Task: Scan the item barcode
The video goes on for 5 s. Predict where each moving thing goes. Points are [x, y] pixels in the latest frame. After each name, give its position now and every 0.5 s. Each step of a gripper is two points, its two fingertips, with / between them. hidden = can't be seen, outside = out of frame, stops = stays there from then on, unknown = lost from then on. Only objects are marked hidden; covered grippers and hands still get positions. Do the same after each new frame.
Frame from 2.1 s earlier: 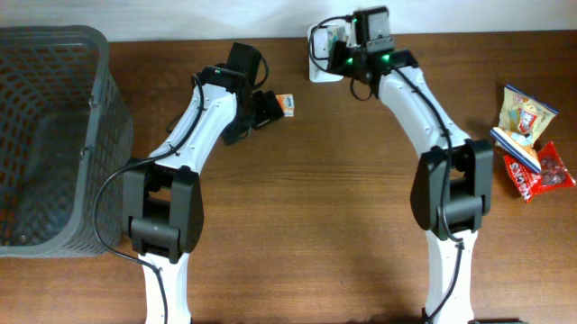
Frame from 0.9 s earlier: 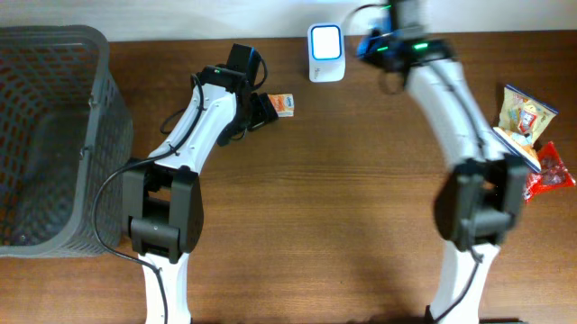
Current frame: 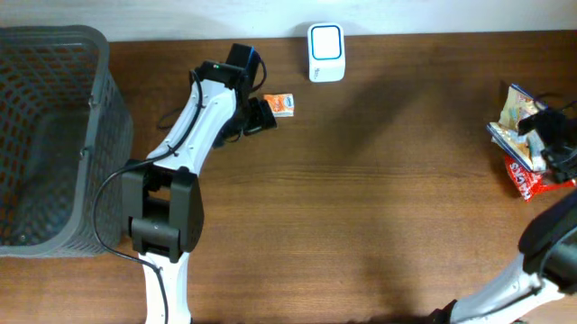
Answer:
small orange tissue pack: [279, 105] [279, 105] [279, 105] [279, 105] hidden [281, 108] [297, 125] [331, 147] stops
robot's left gripper: [226, 141]/[264, 128] [218, 118]/[260, 108] [219, 93]/[261, 86] [259, 106]/[295, 102] [276, 127]/[301, 129] [275, 93]/[275, 93] [304, 129]/[304, 129] [307, 129]/[313, 130] [334, 161]/[334, 161] [330, 142]/[330, 142] [328, 157]/[328, 157]
robot's right gripper: [522, 134]/[545, 173] [496, 103]/[518, 144] stops

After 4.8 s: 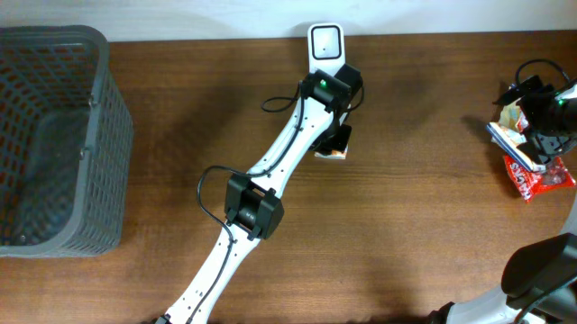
small orange tissue pack: [331, 147] [336, 141] [336, 139] [336, 139] [338, 143] [338, 143] [340, 142] [279, 101] hidden hidden [325, 109]
robot's left gripper: [328, 154]/[328, 154] [328, 164]/[328, 164] [282, 104]/[313, 106] [316, 121]/[334, 122] [311, 133]/[333, 131] [325, 144]/[342, 141] [330, 142]/[330, 142] [270, 99]/[270, 99] [331, 104]/[331, 104] [320, 95]/[320, 95] [323, 121]/[323, 121]

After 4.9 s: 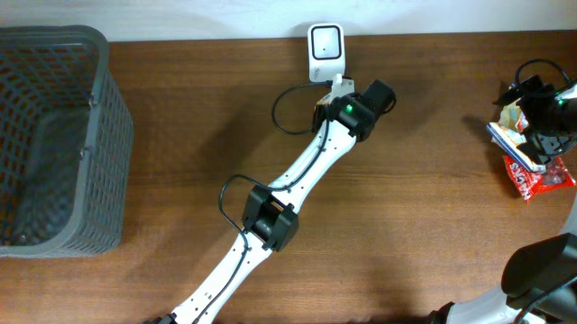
small orange tissue pack: [326, 106] [318, 120] [321, 121] [321, 123] hidden hidden hidden [312, 123] [280, 116] [277, 123] [298, 137]
robot's left gripper: [323, 118]/[323, 118] [325, 128]/[328, 129] [311, 101]/[311, 101] [328, 123]/[328, 123] [334, 139]/[334, 139] [329, 140]/[335, 141] [280, 91]/[301, 90] [309, 114]/[320, 115] [279, 102]/[279, 102] [280, 115]/[280, 115] [300, 128]/[300, 128]

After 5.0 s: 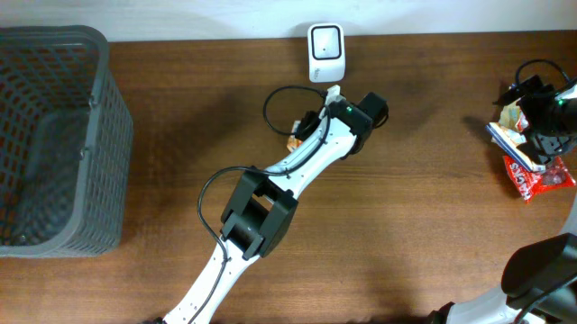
small orange tissue pack: [298, 137] [304, 143] [299, 141] [268, 127] [270, 138] stops
robot's left gripper: [300, 128]/[300, 128] [295, 126]/[295, 126] [309, 128]/[309, 128] [272, 116]/[272, 116] [284, 128]/[300, 138] [231, 71]/[260, 72] [221, 120]/[256, 119] [207, 120]/[226, 118] [187, 109]/[229, 103] [222, 117]/[228, 116] [245, 128]/[245, 128]

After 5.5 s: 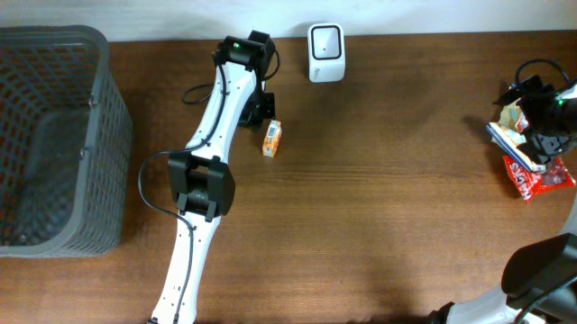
small orange tissue pack: [271, 139] [281, 140] [290, 142] [299, 143] [299, 143] [299, 143] hidden hidden [326, 46] [355, 62] [447, 119]
robot's left gripper: [257, 132]/[257, 132] [268, 139]/[268, 139] [326, 135]/[326, 135] [198, 61]/[247, 59] [152, 89]/[200, 76] stops
robot's right gripper: [496, 103]/[517, 144] [496, 103]/[517, 144] [496, 103]/[518, 144] [499, 96]/[520, 137] [327, 104]/[362, 114] [282, 144]/[296, 141] [290, 147]/[300, 143] [297, 122]/[297, 122] [334, 17]/[334, 17] [325, 40]/[326, 40] [518, 106]/[518, 106]

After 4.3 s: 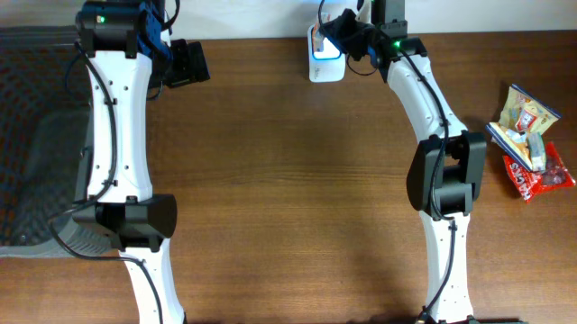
small orange tissue pack: [318, 39] [410, 96] [503, 154] [481, 172] [470, 175] [478, 173] [481, 172] hidden hidden hidden [481, 172]
robot's right gripper: [322, 29]/[322, 30] [446, 48]/[446, 48] [540, 140]/[548, 151] [532, 107]/[564, 147] [447, 184]/[449, 185] [499, 150]/[507, 155] [418, 184]/[467, 205] [391, 184]/[439, 199] [392, 191]/[437, 194] [394, 204]/[438, 194] [398, 196]/[443, 188]

